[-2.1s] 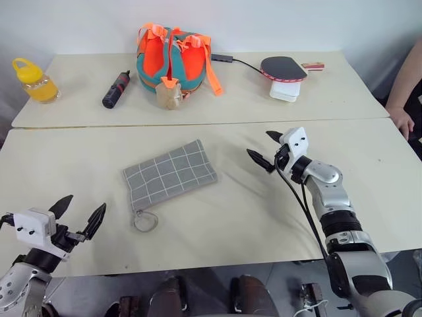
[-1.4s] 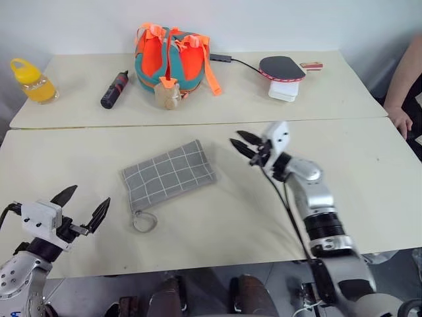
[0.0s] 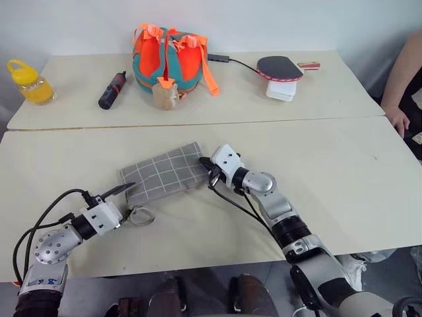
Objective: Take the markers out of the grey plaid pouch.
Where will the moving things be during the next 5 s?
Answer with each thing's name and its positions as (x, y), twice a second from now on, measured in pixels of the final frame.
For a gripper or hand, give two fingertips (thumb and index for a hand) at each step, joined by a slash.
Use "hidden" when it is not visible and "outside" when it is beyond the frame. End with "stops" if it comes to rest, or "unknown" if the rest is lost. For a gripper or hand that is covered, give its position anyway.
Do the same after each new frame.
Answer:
grey plaid pouch: (166, 175) (166, 172) (187, 161) (206, 155) (212, 157) (197, 162) (199, 163) (200, 163) (203, 163) (207, 163) (210, 164)
left gripper: (136, 183)/(134, 207) (137, 186)/(133, 197) (159, 175)/(156, 186) (181, 168)/(179, 176) (187, 170)/(185, 178) (170, 175)/(166, 182) (170, 176)/(166, 183) (172, 175)/(169, 183) (176, 173)/(173, 182) (180, 172)/(178, 181) (184, 171)/(182, 179)
right gripper: (200, 162)/(198, 158) (201, 160)/(200, 157) (196, 178)/(204, 158) (190, 196)/(197, 184) (194, 189)/(197, 185) (250, 163)/(251, 158) (251, 166)/(255, 155) (231, 166)/(234, 159) (206, 174)/(208, 169) (210, 175)/(212, 167) (214, 176)/(216, 165)
human hand: (392, 129)/(403, 138) (391, 127)/(402, 137) (402, 133)/(413, 143) stops

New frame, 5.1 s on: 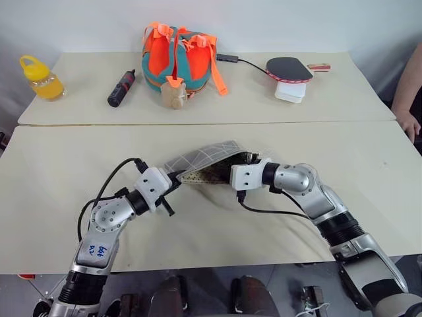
grey plaid pouch: (211, 164) (218, 164) (226, 166) (234, 166) (235, 165) (232, 160) (229, 154) (227, 159) (225, 157) (228, 157) (237, 164)
green highlighter: hidden hidden hidden (232, 170) (236, 169) (238, 162) (248, 145) (285, 122) (290, 151) (291, 151) hidden
left gripper: (185, 170)/(183, 179) (187, 171)/(188, 177) (196, 173)/(198, 177) (207, 176)/(209, 181) (212, 177)/(214, 182) (206, 172)/(208, 176) (197, 166)/(199, 170) (193, 169)/(195, 173) (192, 170)/(194, 174) (197, 170)/(199, 174) (209, 178)/(210, 181)
right gripper: (214, 176)/(217, 164) (206, 169)/(208, 160) (220, 172)/(220, 161) (233, 178)/(232, 161) (226, 178)/(226, 162) (233, 168)/(233, 157) (252, 149)/(252, 141) (281, 126)/(282, 119) (276, 147)/(277, 137) (244, 125)/(247, 109) (233, 164)/(232, 157)

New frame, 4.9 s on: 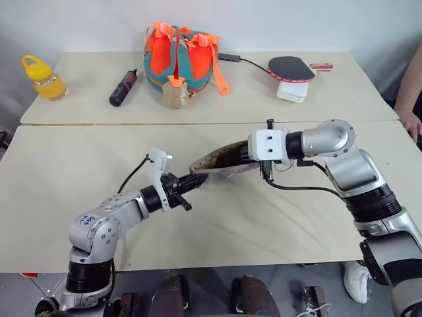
grey plaid pouch: (235, 161) (243, 177) (248, 187) (249, 189) (249, 186) (250, 181) (252, 179) stops
left gripper: (206, 174)/(208, 177) (215, 186)/(216, 189) (219, 192)/(220, 195) (220, 193)/(221, 197) (220, 191)/(221, 194) (220, 187)/(221, 190) (220, 184)/(221, 187) (219, 181)/(220, 185) (221, 179)/(222, 183) (217, 172)/(217, 175) (216, 178)/(217, 181)
right gripper: (232, 161)/(231, 155) (234, 175)/(232, 167) (234, 185)/(232, 177) (233, 188)/(231, 181) (234, 185)/(233, 178) (236, 180)/(235, 174) (240, 177)/(239, 171) (240, 177)/(239, 171) (237, 176)/(236, 171) (235, 170)/(234, 165) (232, 176)/(231, 170)

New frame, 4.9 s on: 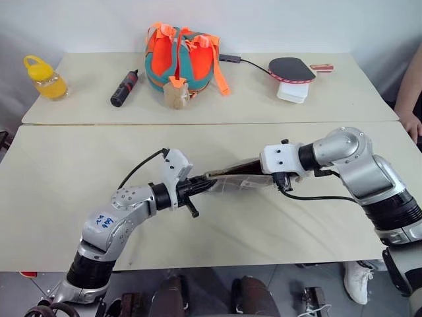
grey plaid pouch: (251, 175) (253, 177) (253, 176) (250, 169) (248, 169) (255, 168) (252, 170) (250, 168) (248, 167) (251, 164) (255, 164)
left gripper: (216, 178)/(217, 181) (218, 177)/(219, 181) (216, 179)/(218, 183) (217, 174)/(218, 177) (215, 173)/(216, 176) (220, 176)/(222, 180) (218, 176)/(220, 179) (217, 175)/(218, 178) (215, 176)/(217, 179) (226, 181)/(228, 184) (232, 179)/(233, 183)
right gripper: (231, 176)/(230, 170) (237, 176)/(236, 170) (224, 178)/(224, 174) (236, 170)/(235, 162) (231, 171)/(231, 164) (237, 173)/(235, 161) (241, 175)/(239, 162) (259, 172)/(256, 157) (237, 172)/(236, 164) (239, 174)/(238, 164) (241, 176)/(241, 164)

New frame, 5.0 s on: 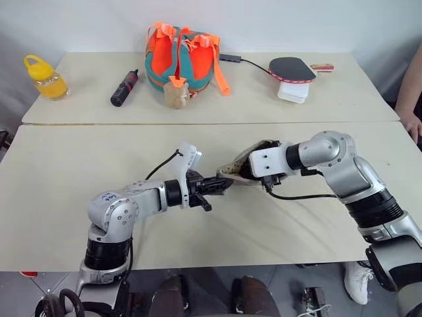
grey plaid pouch: (255, 164) (255, 163) (255, 162) (257, 167) (260, 170) (261, 170) (261, 166) (262, 162) (260, 164) (258, 166) (245, 160)
left gripper: (232, 179)/(233, 183) (233, 177)/(234, 181) (228, 172)/(229, 176) (231, 176)/(233, 180) (234, 181)/(236, 184) (235, 180)/(237, 184) (235, 175)/(236, 179) (235, 170)/(236, 174) (232, 171)/(233, 175) (229, 173)/(231, 177) (214, 167)/(216, 171)
right gripper: (241, 176)/(241, 164) (242, 176)/(243, 162) (260, 169)/(257, 153) (260, 171)/(257, 155) (252, 177)/(249, 164) (249, 177)/(246, 166) (251, 173)/(248, 161) (252, 168)/(251, 156) (247, 170)/(246, 160) (243, 171)/(241, 164) (247, 167)/(246, 161)

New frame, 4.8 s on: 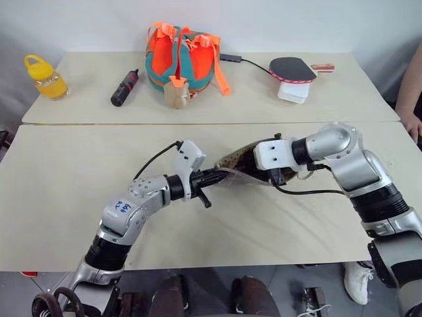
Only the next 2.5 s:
grey plaid pouch: (257, 164) (226, 155) (195, 146) (184, 145) (186, 149) (186, 149)
black marker with red cap: hidden hidden (275, 164) (272, 167) (269, 171) (269, 171)
left gripper: (228, 170)/(229, 174) (195, 163)/(197, 167) (162, 155)/(165, 160) (148, 155)/(158, 167) (141, 164)/(160, 182) (118, 183)/(140, 193)
right gripper: (243, 167)/(242, 162) (253, 167)/(253, 161) (263, 167)/(263, 160) (264, 170)/(267, 155) (263, 177)/(270, 154) (276, 187)/(290, 168)

